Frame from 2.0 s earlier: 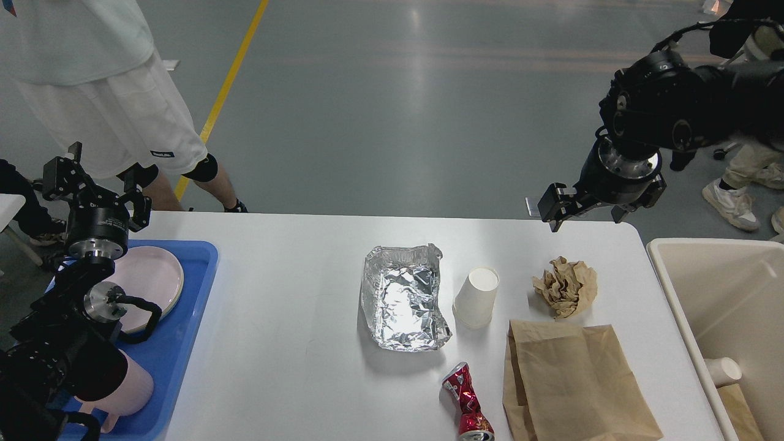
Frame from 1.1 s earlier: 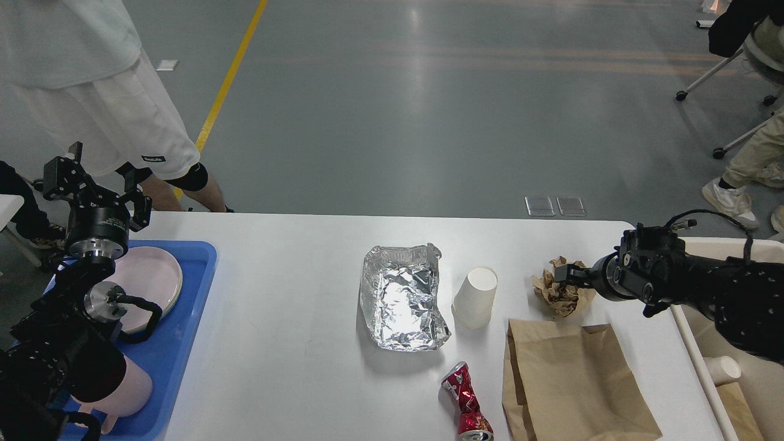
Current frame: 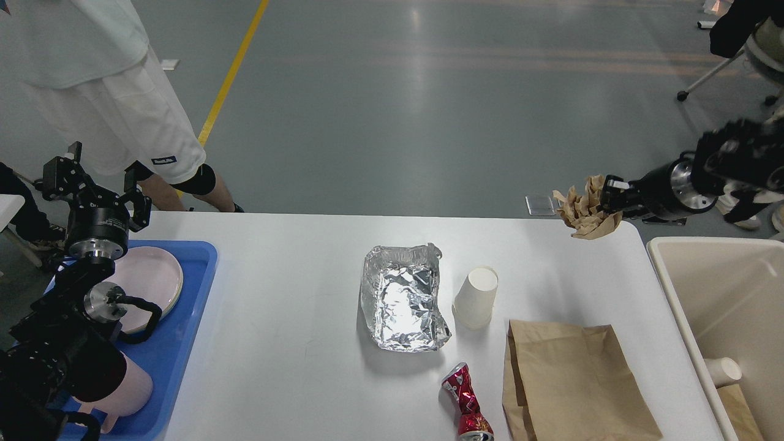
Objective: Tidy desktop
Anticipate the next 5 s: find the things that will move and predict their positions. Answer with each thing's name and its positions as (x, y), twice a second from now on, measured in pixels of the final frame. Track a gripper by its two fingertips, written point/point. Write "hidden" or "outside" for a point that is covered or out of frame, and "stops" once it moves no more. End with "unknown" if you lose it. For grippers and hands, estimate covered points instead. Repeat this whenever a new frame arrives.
crumpled brown paper ball: (588, 208) (675, 235) (743, 288) hidden hidden hidden hidden hidden hidden hidden hidden
flat brown paper bag: (576, 386) (576, 386) (576, 386) (576, 386) (576, 386) (576, 386) (577, 383) (581, 369) (590, 351) (624, 253) (670, 114)
robot's right gripper: (608, 211)/(608, 211) (674, 145)/(674, 145) (758, 297)/outside (752, 310)/outside (659, 229)/(718, 243) (598, 274)/(657, 280) (586, 357)/(639, 349) (597, 371)/(636, 365) (614, 340)/(614, 340) (634, 272)/(634, 272) (703, 93)/(703, 93)

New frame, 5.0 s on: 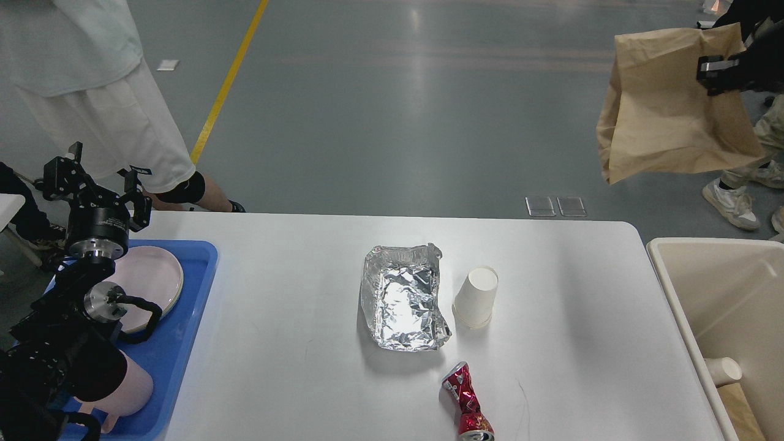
flat brown paper bag: (675, 104) (747, 240) (774, 329) (757, 356) (740, 383) stops
white paper cup: (475, 298) (475, 298) (475, 298) (475, 298) (475, 298) (475, 298) (475, 298) (475, 298) (491, 289) (542, 265) (677, 287)
robot's right gripper: (709, 88)/(709, 88) outside outside (664, 197)/(722, 205) (519, 212)/(574, 203) (469, 274)/(517, 275) (459, 278)/(506, 278) (458, 286)/(483, 287) (470, 288)/(470, 288) (539, 240)/(539, 240) (671, 177)/(671, 177)

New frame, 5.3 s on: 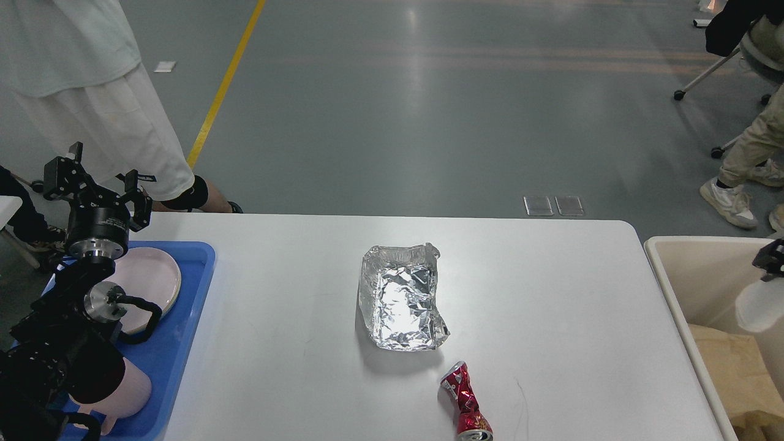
white paper cup: (764, 301) (756, 359) hidden hidden hidden hidden hidden hidden hidden hidden hidden
aluminium foil tray: (403, 298) (403, 298) (403, 298) (403, 298) (403, 298) (403, 298) (406, 296) (431, 273) (515, 229) (656, 209) (738, 248)
robot's right gripper: (774, 280)/(783, 286) (768, 325)/outside (645, 247)/(696, 267) (472, 239)/(527, 229) (434, 293)/(483, 289) (428, 307)/(473, 307) (446, 328)/(446, 328) (460, 317)/(460, 317) (528, 237)/(528, 237) (631, 177)/(631, 177) (779, 287)/outside

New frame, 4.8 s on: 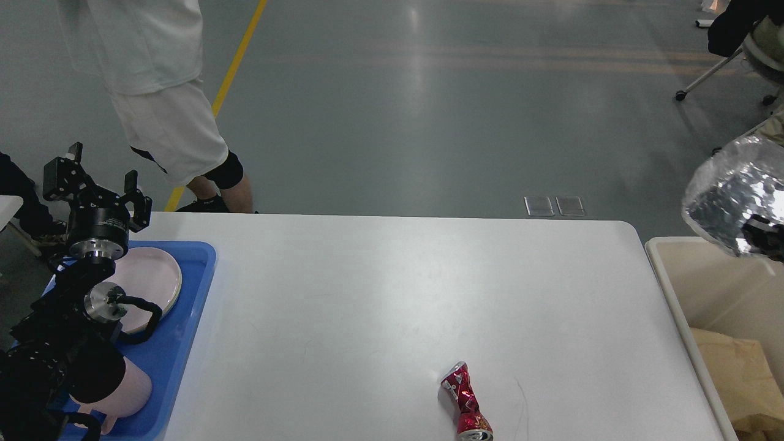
aluminium foil tray: (739, 197) (736, 322) (728, 355) stops
crushed red can: (467, 403) (467, 403) (467, 403) (467, 403) (467, 403) (467, 403) (467, 403) (471, 395) (486, 340) (557, 209) (675, 238)
robot's right gripper: (747, 242)/(747, 242) (772, 319)/outside (700, 277)/(748, 308) (540, 220)/(590, 218) (477, 330)/(524, 307) (470, 400)/(518, 382) (442, 405)/(489, 399) (453, 394)/(470, 393) (470, 367)/(470, 367) (551, 178)/(551, 178) (692, 238)/(692, 238)

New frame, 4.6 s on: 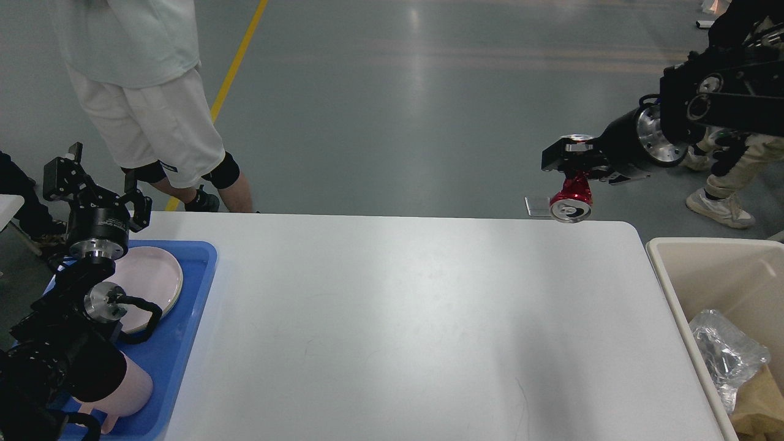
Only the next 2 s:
crushed red can: (573, 180) (700, 252) (749, 319) (730, 366) (722, 386)
robot's right gripper: (567, 176)/(567, 176) (723, 253)/(727, 254) (740, 293)/outside (731, 214)/(744, 260) (701, 126)/(668, 168)

